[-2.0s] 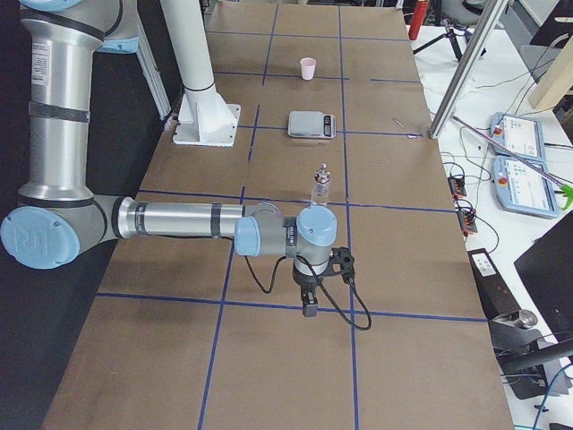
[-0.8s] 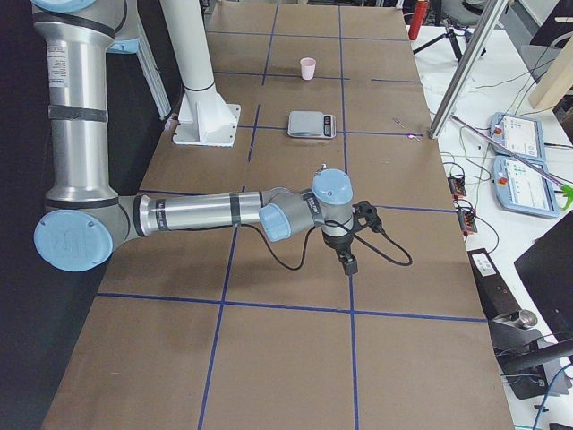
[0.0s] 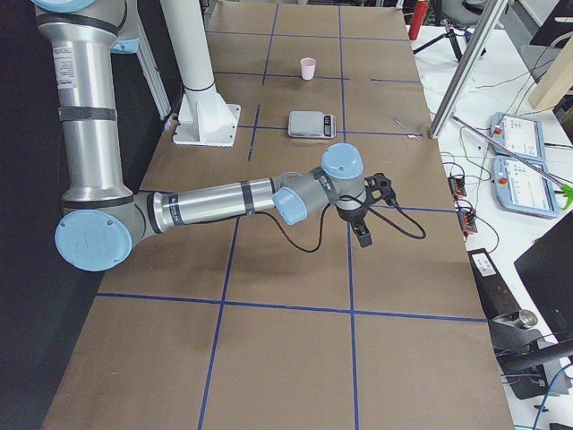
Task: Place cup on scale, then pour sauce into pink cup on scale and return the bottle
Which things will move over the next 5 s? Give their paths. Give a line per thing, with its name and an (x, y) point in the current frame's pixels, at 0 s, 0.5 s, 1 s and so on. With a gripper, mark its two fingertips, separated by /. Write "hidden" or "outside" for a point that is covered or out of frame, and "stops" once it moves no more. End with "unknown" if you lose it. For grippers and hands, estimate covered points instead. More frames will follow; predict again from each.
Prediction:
pink cup: (308, 68) (308, 68) (308, 68) (308, 68) (309, 69) (309, 70) (310, 72) (309, 86) (309, 101) (309, 113) (309, 113)
robot's left gripper: outside (352, 17)/(345, 25) (328, 36)/(326, 42) (315, 50)/(314, 55) (309, 57)/(308, 62) (308, 61)/(308, 61) (311, 64)/(311, 64) (313, 81)/(313, 81) (312, 99)/(312, 99) (310, 104)/(310, 104) (311, 98)/(310, 104)

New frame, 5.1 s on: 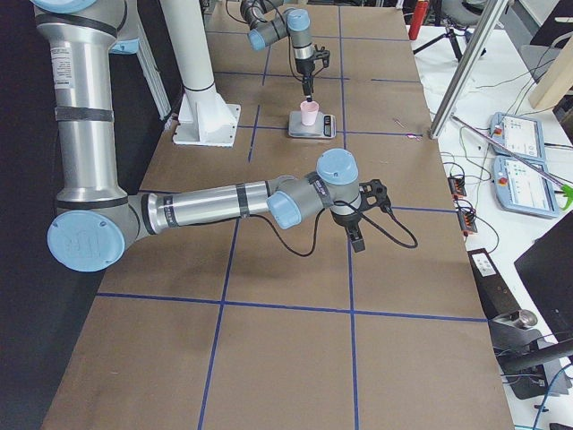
robot's left gripper: (312, 93)/(311, 101) (331, 41)/(323, 52) outside outside outside stops
robot's right gripper: (347, 221)/(358, 247) (344, 193)/(351, 219) (321, 154)/(322, 179) (296, 150)/(298, 172) (291, 166)/(295, 188) (297, 184)/(302, 205) (304, 186)/(309, 206) (310, 185)/(315, 204) (314, 184)/(321, 202) (318, 182)/(325, 199) (321, 181)/(327, 198)

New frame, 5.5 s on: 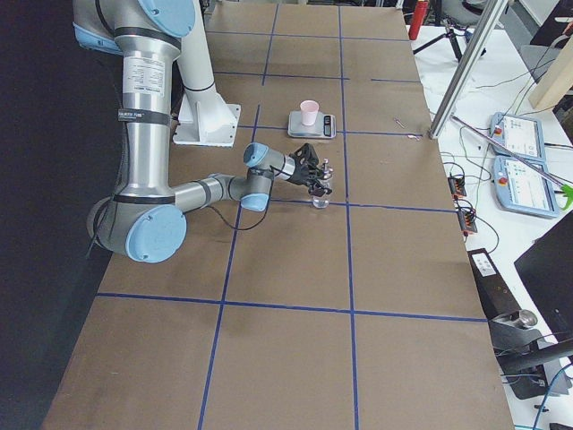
clear glass sauce bottle: (322, 185) (329, 170) (334, 151) (329, 129) (320, 116) (323, 115) (327, 114) (330, 113) stops
robot's right gripper: (326, 179)/(331, 191) (329, 166)/(337, 174) (337, 148)/(346, 151) (328, 125)/(335, 119) (321, 120)/(326, 109) (326, 118)/(331, 106) (331, 119)/(336, 106) stops

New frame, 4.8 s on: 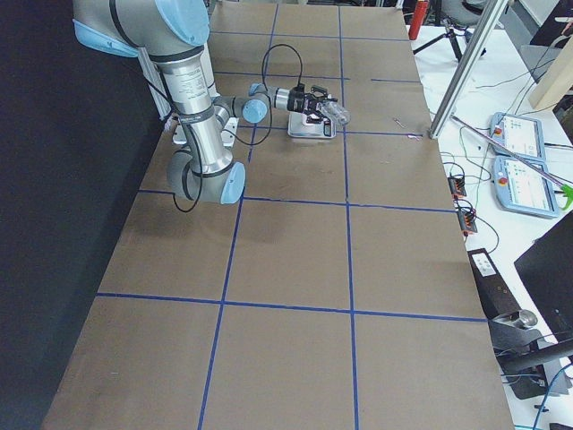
clear glass sauce bottle: (332, 111) (332, 111) (332, 111) (332, 111) (332, 112) (330, 112) (325, 107) (320, 108) (316, 131) (313, 154) (312, 164)
robot's right gripper: (335, 117)/(338, 102) (335, 117)/(338, 102) (335, 117)/(338, 102) (335, 117)/(338, 102) (335, 117)/(338, 102) (333, 114)/(338, 102) (329, 108)/(334, 105) (322, 103)/(327, 109) (321, 121)/(322, 133) (318, 151)/(318, 163) (318, 166)/(317, 178)

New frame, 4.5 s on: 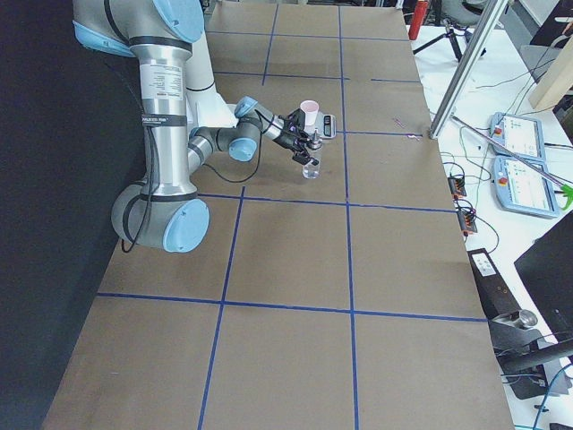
clear glass sauce bottle: (312, 155) (312, 165) (311, 173) (309, 175) (307, 177) stops
robot's right gripper: (318, 152)/(318, 164) (318, 167)/(317, 179) (316, 168)/(316, 180) (315, 171)/(314, 183) (313, 172)/(313, 184) (311, 173)/(311, 185) (309, 170)/(310, 186) (309, 170)/(310, 186) (306, 173)/(306, 189) (297, 172)/(298, 189) (288, 188)/(291, 206)

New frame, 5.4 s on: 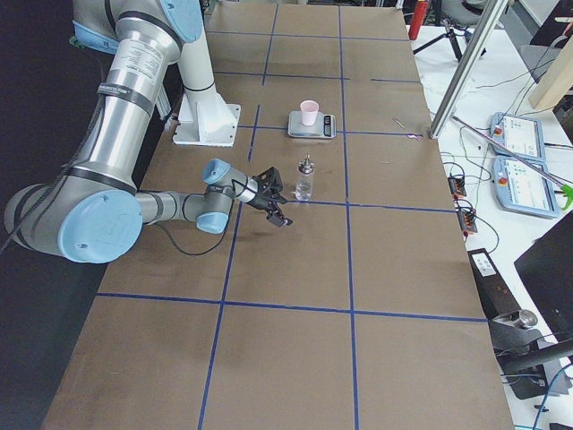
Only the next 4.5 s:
robot's right gripper: (287, 205)/(292, 224) (301, 241)/(310, 264) (319, 254)/(330, 283) (335, 258)/(340, 290) (296, 289)/(300, 321) (287, 275)/(292, 307) (284, 274)/(290, 305) (284, 277)/(290, 308) stops

